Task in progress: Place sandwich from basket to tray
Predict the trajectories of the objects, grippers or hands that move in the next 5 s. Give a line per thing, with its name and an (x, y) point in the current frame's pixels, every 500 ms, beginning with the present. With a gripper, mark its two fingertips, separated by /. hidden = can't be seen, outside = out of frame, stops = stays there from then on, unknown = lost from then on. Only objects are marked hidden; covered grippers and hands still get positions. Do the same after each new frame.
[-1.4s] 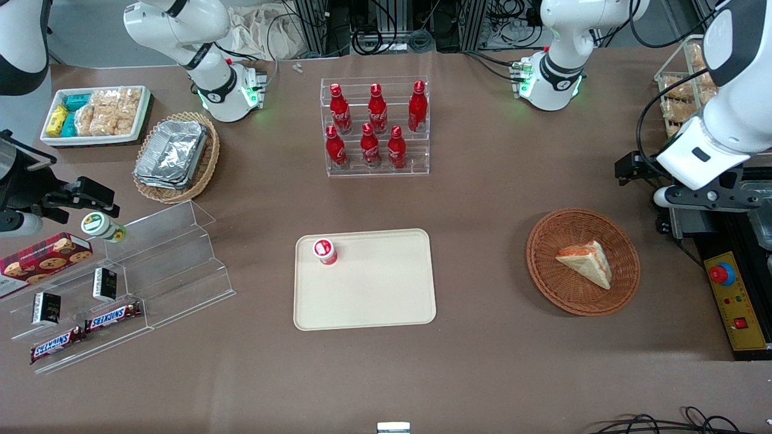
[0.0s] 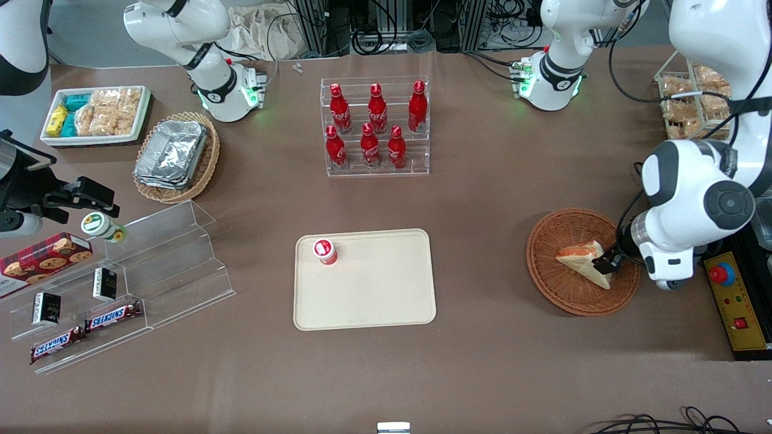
triangular sandwich: (587, 262) (587, 262) (587, 262) (587, 264) (601, 266) (620, 240) (505, 254) (419, 276) (413, 286) stops
gripper: (598, 265)/(619, 238) (591, 271)/(608, 244) (583, 269)/(599, 243) (586, 268)/(593, 254) (602, 266)/(605, 259) (622, 239)/(627, 232) (497, 241)/(505, 238) (412, 262)/(420, 261) (409, 275)/(416, 275) (400, 277)/(421, 275) (430, 267)/(468, 260)

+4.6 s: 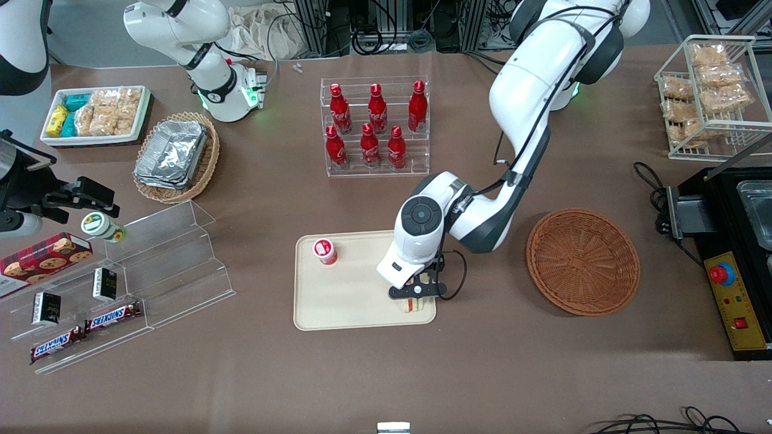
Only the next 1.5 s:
gripper: (398, 277)/(425, 275) (454, 262)/(495, 254) (533, 228)/(577, 219) (626, 191)/(673, 189)

